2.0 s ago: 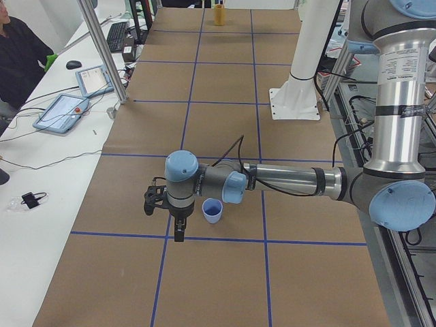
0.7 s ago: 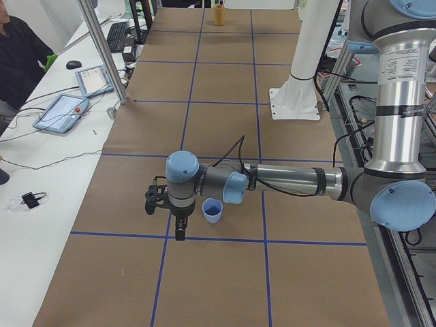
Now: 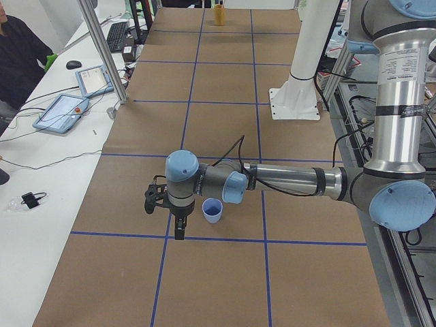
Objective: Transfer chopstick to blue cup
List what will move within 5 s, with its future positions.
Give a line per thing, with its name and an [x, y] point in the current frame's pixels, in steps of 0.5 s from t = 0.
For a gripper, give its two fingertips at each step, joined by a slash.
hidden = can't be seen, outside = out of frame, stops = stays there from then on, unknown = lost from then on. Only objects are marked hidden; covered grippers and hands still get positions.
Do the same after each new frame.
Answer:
blue cup: [213, 211] [213, 211] [213, 211] [213, 211] [213, 211] [213, 211] [212, 207] [211, 202] [205, 177] [193, 132] [189, 105]
robot's left gripper: [180, 236]/[183, 212] [177, 229]/[181, 206] [190, 229]/[195, 207] [203, 232]/[209, 210] [207, 228]/[211, 206] [209, 226]/[213, 205] [204, 225]/[208, 207] [207, 210]/[207, 207] [201, 184]/[201, 183] [182, 134]/[182, 133] [190, 99]/[190, 99]

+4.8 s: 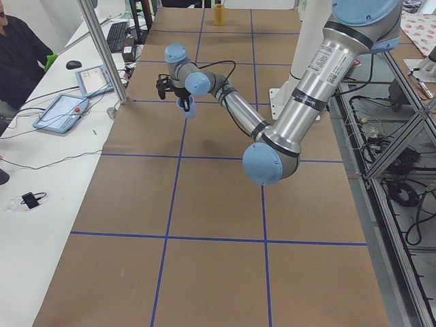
blue cup: [187, 108] [191, 102] [196, 96] [200, 92] [203, 95] stops
robot's left gripper: [187, 112]/[187, 111] [190, 91]/[190, 90] [194, 92]/[194, 91] [203, 93]/[202, 92] [204, 96]/[204, 95] [206, 95]/[204, 90] [205, 92]/[201, 80] [202, 94]/[198, 81] stops
robot's right gripper: [220, 3]/outside [220, 3]/outside [220, 4]/outside [220, 4]/outside [220, 5]/[221, 1] [220, 5]/[221, 1] [219, 3]/outside outside outside outside outside

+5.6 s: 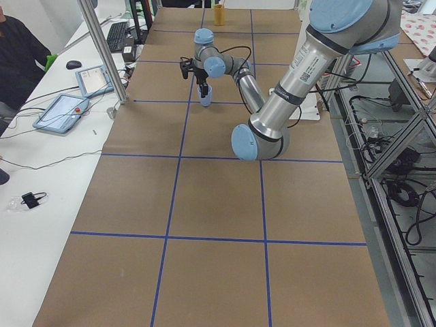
robot's right gripper: outside [220, 0]/outside [220, 1]/outside [220, 2]/outside [222, 2]/[224, 1] [223, 2]/[224, 2] [224, 2]/[224, 2] outside outside outside outside

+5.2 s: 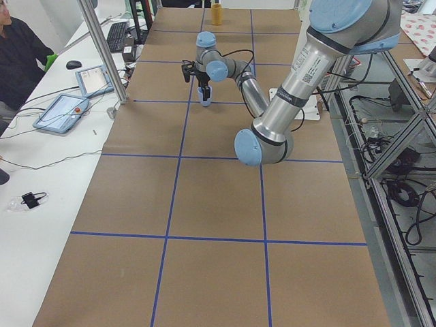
pink chopstick: hidden hidden hidden [190, 22] [199, 44] [207, 64] [208, 72] [209, 79] [211, 86] [211, 90] [211, 90]
robot's left gripper: [205, 100]/[201, 87] [201, 102]/[198, 89] [184, 118]/[184, 103] [177, 127]/[177, 112] [176, 135]/[176, 119] [175, 142]/[176, 126] [174, 142]/[175, 126] [174, 143]/[175, 128] stops
robot's right gripper: outside outside outside [195, 6]/[196, 5] [210, 30]/[211, 30] [215, 50]/[216, 49] [216, 59]/[217, 58] [218, 67]/[219, 66] [215, 70]/[218, 67] [202, 53]/[210, 49] [193, 26]/[198, 21]

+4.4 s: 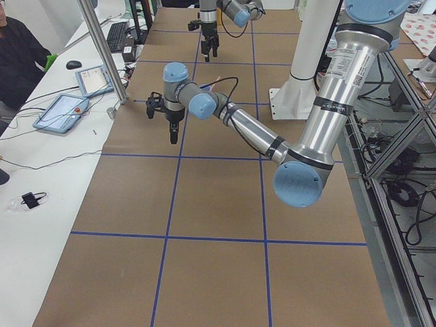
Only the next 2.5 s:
robot's left gripper: [174, 143]/[174, 127] [173, 143]/[174, 126] [173, 171]/[177, 152] [174, 217]/[182, 195] [187, 240]/[194, 216] [189, 244]/[195, 220]
robot's right gripper: [207, 62]/[214, 57] [193, 32]/[200, 28] [199, 14]/[200, 7] [211, 5]/outside [218, 5]/outside [220, 6]/outside

